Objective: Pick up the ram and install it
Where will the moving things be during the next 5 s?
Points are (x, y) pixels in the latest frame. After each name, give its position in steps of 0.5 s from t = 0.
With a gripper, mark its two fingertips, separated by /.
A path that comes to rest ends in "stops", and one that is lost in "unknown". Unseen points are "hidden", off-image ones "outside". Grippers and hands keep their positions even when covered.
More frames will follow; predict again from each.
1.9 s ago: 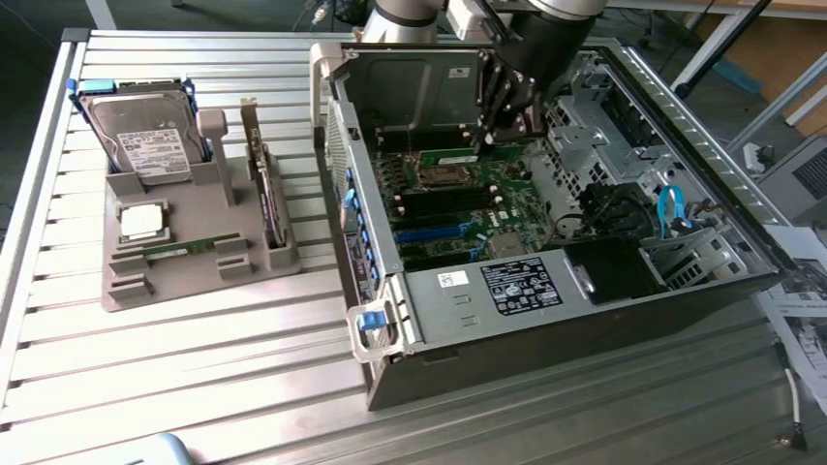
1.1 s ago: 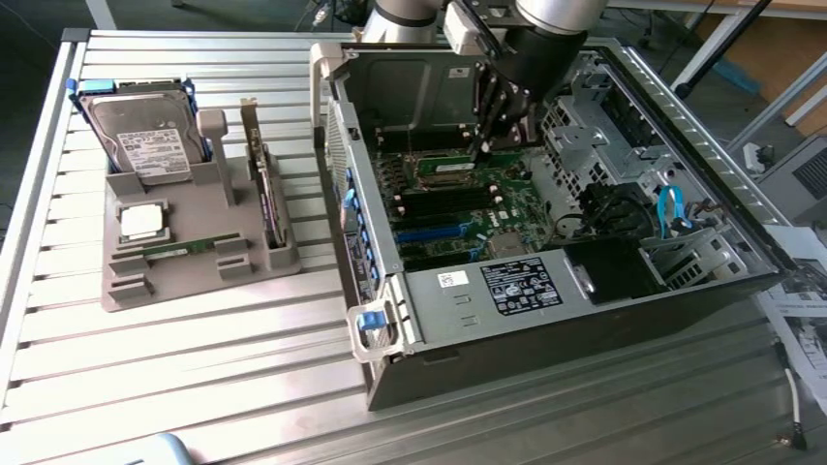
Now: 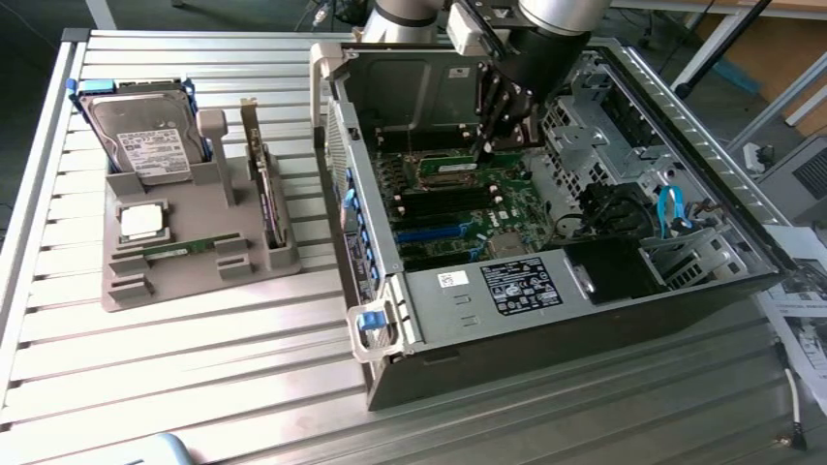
green RAM stick: (472, 161) (477, 161) (478, 161) (478, 161) (478, 162) (478, 163) (477, 165) (476, 167) (474, 171) (472, 175) (471, 179)
gripper: (465, 217)/(465, 218) (471, 217)/(471, 219) (472, 217)/(472, 219) (472, 217)/(472, 219) (472, 218)/(472, 219) (472, 218)/(472, 219) (472, 219)/(472, 220) (470, 223)/(471, 224) (469, 227)/(470, 228) (468, 231)/(469, 232) (467, 235)/(468, 236)

